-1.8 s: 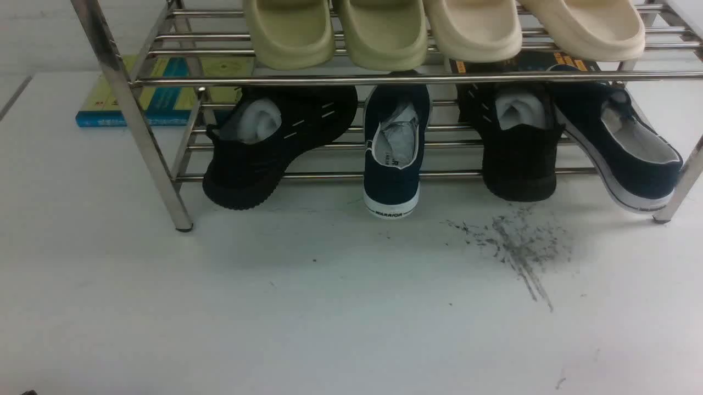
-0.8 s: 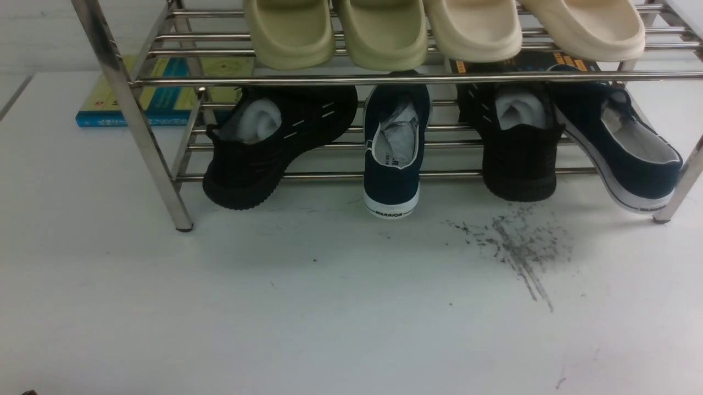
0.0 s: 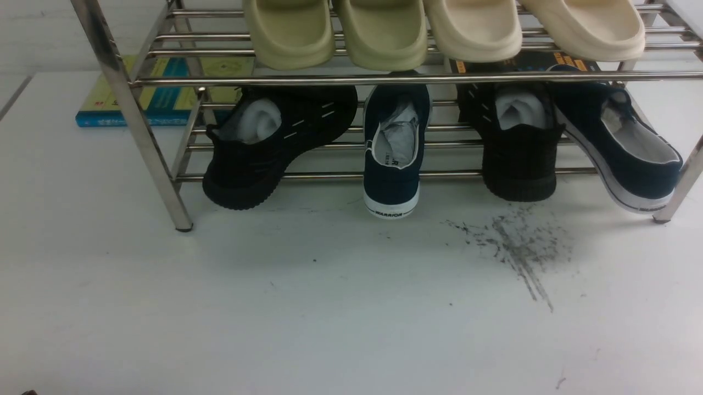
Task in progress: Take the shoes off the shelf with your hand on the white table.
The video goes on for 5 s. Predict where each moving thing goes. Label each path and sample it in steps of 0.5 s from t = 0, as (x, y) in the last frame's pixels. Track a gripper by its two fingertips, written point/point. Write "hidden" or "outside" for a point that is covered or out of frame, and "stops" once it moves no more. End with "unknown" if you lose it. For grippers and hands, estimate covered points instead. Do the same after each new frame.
navy slip-on shoe with beige stuffing: (617, 139) (617, 139) (617, 139) (617, 139) (617, 139) (617, 139) (618, 141) (635, 150) (646, 206) (599, 309) (564, 320)
robot's right gripper: outside outside outside outside (654, 171)/(665, 170) (611, 129)/(646, 122) (592, 155)/(614, 151) (615, 153)/(618, 153) (677, 188)/(680, 188) (597, 328)/(600, 327) (499, 335)/(503, 335)

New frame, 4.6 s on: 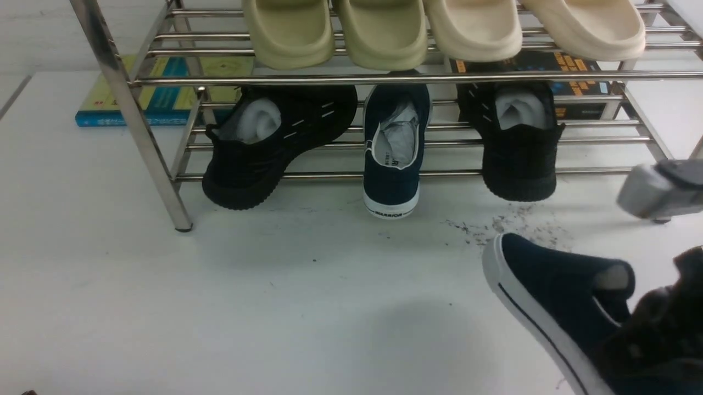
navy slip-on shoe with beige stuffing: (581, 326) (560, 319) (538, 312) (525, 307) stops
robot's left gripper: outside outside outside outside outside outside outside/(58, 377) (5, 312)/(9, 307) (169, 278)/(169, 278) (325, 188)/(348, 184) (356, 152)/(398, 148)
robot's right gripper: (572, 342)/(574, 342) (492, 330)/(496, 330) (473, 344)/(481, 344) (478, 344)/(527, 332) (618, 255)/(658, 246) outside outside outside outside outside outside

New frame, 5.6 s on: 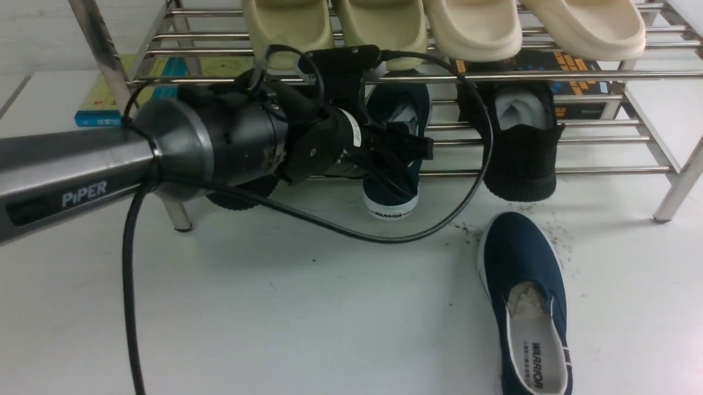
navy slip-on shoe with white stuffing: (394, 145) (394, 147) (403, 144) (377, 191) (400, 277) (411, 298) (429, 308) (433, 314) stops
robot's left gripper: (371, 156)/(410, 156) (374, 156)/(411, 161) (380, 171)/(385, 172) (339, 185)/(344, 185) (342, 257)/(348, 257) (355, 318)/(360, 316) (405, 336)/(410, 334) (397, 326)/(436, 314) (267, 226)/(301, 227) (224, 240)/(224, 240) (224, 240)/(224, 240)
robot's right gripper: outside outside outside outside outside outside outside outside outside outside (688, 342)/(689, 342)

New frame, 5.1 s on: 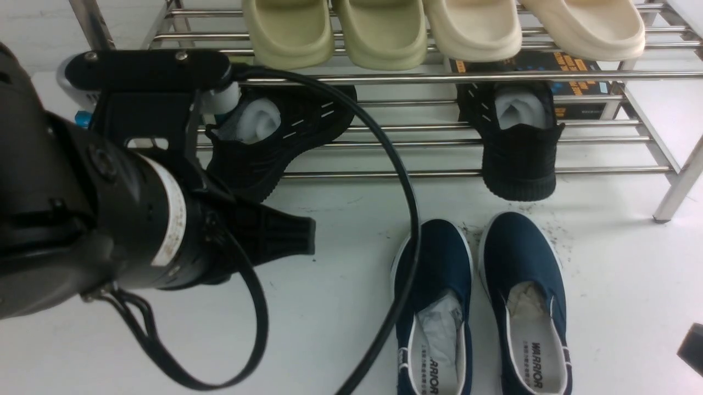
robot's left gripper: (224, 240)/(224, 240) (211, 216)/(213, 216) (210, 215)/(214, 215) (211, 211)/(217, 211) (207, 205)/(215, 205) (194, 208)/(202, 210) (184, 213)/(192, 214) (184, 213)/(193, 214) (184, 214)/(194, 215) (162, 225)/(171, 228) (89, 298)/(91, 299)
robot's right gripper: (688, 342)/(689, 341) (702, 323)/outside (688, 335)/(690, 332) outside outside outside outside outside outside outside outside

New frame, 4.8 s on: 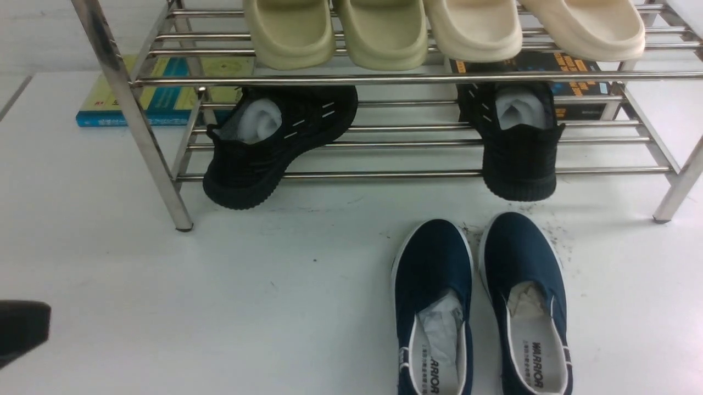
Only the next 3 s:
robot's left gripper: (35, 310)/(36, 311) (156, 311)/(158, 312) outside outside outside outside outside

